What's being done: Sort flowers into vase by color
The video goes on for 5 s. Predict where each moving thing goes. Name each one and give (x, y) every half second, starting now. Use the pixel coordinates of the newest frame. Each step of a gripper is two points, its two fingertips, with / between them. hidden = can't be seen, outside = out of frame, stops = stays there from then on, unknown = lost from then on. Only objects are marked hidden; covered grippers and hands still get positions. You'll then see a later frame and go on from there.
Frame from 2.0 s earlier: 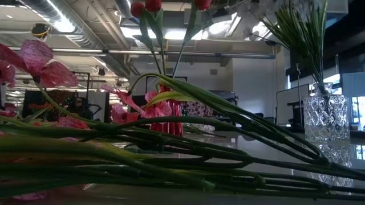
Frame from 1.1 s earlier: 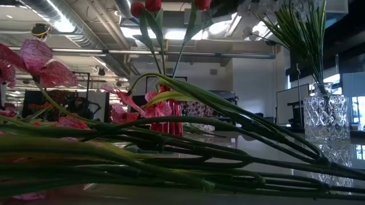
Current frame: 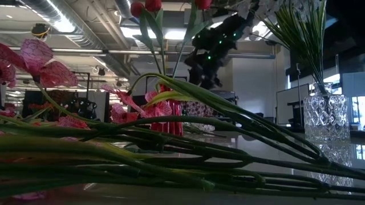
robot's right gripper: (186, 94)/(194, 98) (185, 117)/(197, 120) (183, 130)/(193, 130) (181, 129)/(191, 128) (177, 129)/(185, 129) (182, 132)/(184, 132) (182, 56)/(182, 56) outside outside outside outside

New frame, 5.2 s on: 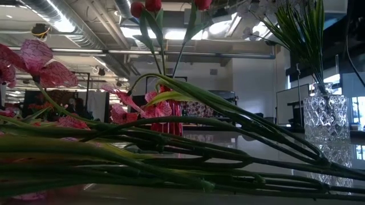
white flower bunch: hidden hidden hidden (317, 11) (318, 19) (320, 26) (321, 34) (322, 38) (322, 40) (323, 42) (323, 43)
robot's right gripper: outside outside outside (316, 21)/(313, 23) outside/(311, 6) outside outside (329, 5)/(328, 6) outside/(325, 3) outside outside

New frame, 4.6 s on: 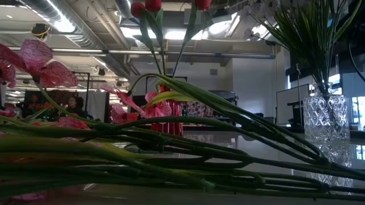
pink veined flower bunch: (128, 137) (128, 137) (128, 137) (128, 137) (128, 137) (128, 137) (157, 135) (203, 132) (293, 124) hidden hidden
robot's right gripper: outside outside outside outside outside outside/(229, 46) outside/(203, 192) outside outside outside outside

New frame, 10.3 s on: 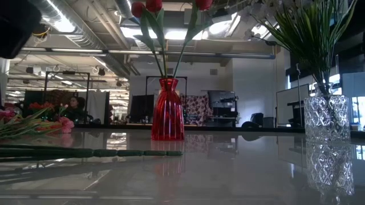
pink veined flower bunch: (46, 152) (40, 145) (40, 145) (51, 148) (140, 142) (145, 142) (145, 142) (145, 142) (145, 142) (147, 142) (155, 142)
robot's left gripper: outside (116, 100)/(125, 85) outside outside (197, 105)/(208, 96) outside outside outside outside (147, 14)/(145, 1) (98, 59)/(91, 45)

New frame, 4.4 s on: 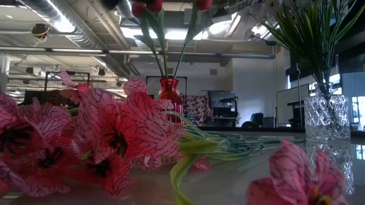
pink veined flower bunch: (145, 142) (154, 142) (162, 142) (182, 140) (194, 138) (191, 140) (137, 144) (131, 142) (125, 137) (182, 131) hidden
robot's left gripper: (156, 1)/outside (93, 56)/(84, 42) (158, 70)/(158, 56) (189, 138)/(193, 138) (218, 72)/(223, 67) (212, 145)/(218, 147) (224, 106)/(231, 102) (222, 104)/(228, 100) (205, 64)/(210, 57) (200, 67)/(205, 61) outside
robot's right gripper: outside outside outside (340, 10)/(282, 38) (345, 55)/(293, 65) (329, 57)/(284, 65) (325, 55)/(273, 70) (303, 155)/(250, 142) (311, 184)/(256, 164) (353, 172)/(296, 156) (318, 155)/(314, 154)

